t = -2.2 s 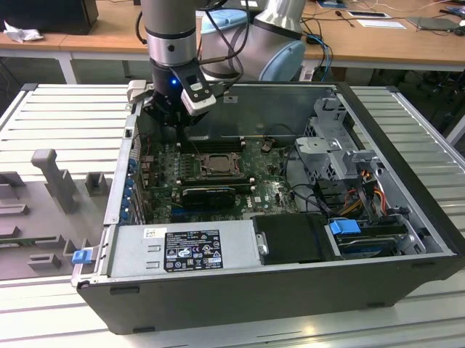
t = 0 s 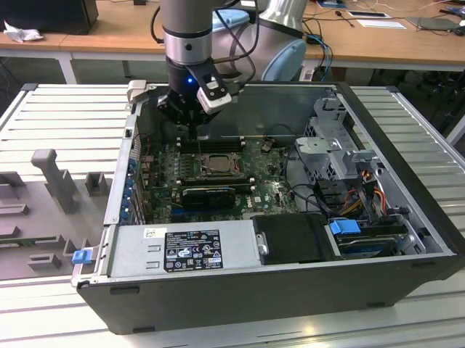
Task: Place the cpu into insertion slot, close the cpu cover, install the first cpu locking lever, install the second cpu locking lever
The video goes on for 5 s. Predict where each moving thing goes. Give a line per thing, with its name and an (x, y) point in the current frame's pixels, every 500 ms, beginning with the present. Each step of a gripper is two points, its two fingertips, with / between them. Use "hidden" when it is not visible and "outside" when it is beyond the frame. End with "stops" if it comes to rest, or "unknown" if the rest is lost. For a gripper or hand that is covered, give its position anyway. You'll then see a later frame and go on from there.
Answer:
first metal CPU locking lever: (200, 146) (207, 147) (214, 148) (215, 148) stops
gripper: (193, 139)/(193, 139) (200, 139)/(200, 139) (206, 140)/(206, 140) (208, 141)/(207, 141) (210, 142)/(210, 142) (212, 144)/(211, 144) (215, 143)/(215, 143) (217, 144)/(217, 144) (220, 144)/(220, 144) (222, 145)/(222, 145) (223, 146)/(223, 146)

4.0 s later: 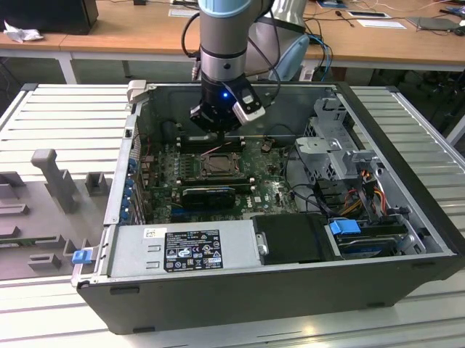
gripper: (220, 144)/(220, 144) (222, 145)/(222, 145) (223, 146)/(223, 146) (224, 148)/(224, 148) (225, 150)/(224, 150) stops

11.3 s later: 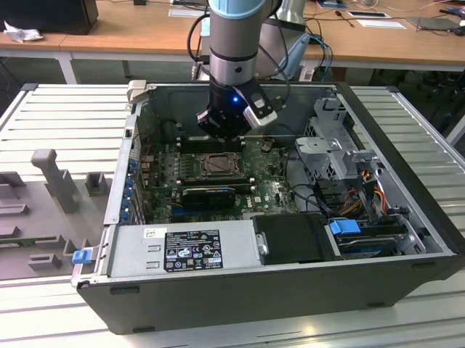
gripper: (227, 150)/(227, 150) (227, 151)/(227, 151) (228, 153)/(227, 153) (228, 154)/(228, 154) (228, 152)/(228, 152) (228, 152)/(228, 152) (228, 154)/(228, 154) (229, 152)/(228, 152) (228, 158)/(228, 158) (228, 165)/(227, 165) (225, 169)/(225, 169)

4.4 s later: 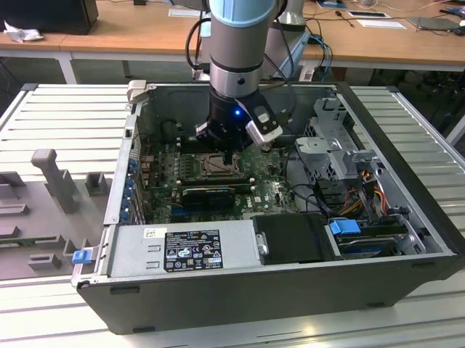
second metal CPU locking lever: (219, 167) (219, 169) (218, 170) (218, 172) stops
gripper: (228, 162)/(227, 163) (226, 168)/(226, 168) (215, 170)/(215, 170) (209, 172)/(209, 172) (209, 176)/(209, 176) (207, 176)/(206, 176) (205, 176)/(204, 176) (202, 177)/(202, 177) (202, 177)/(201, 177) stops

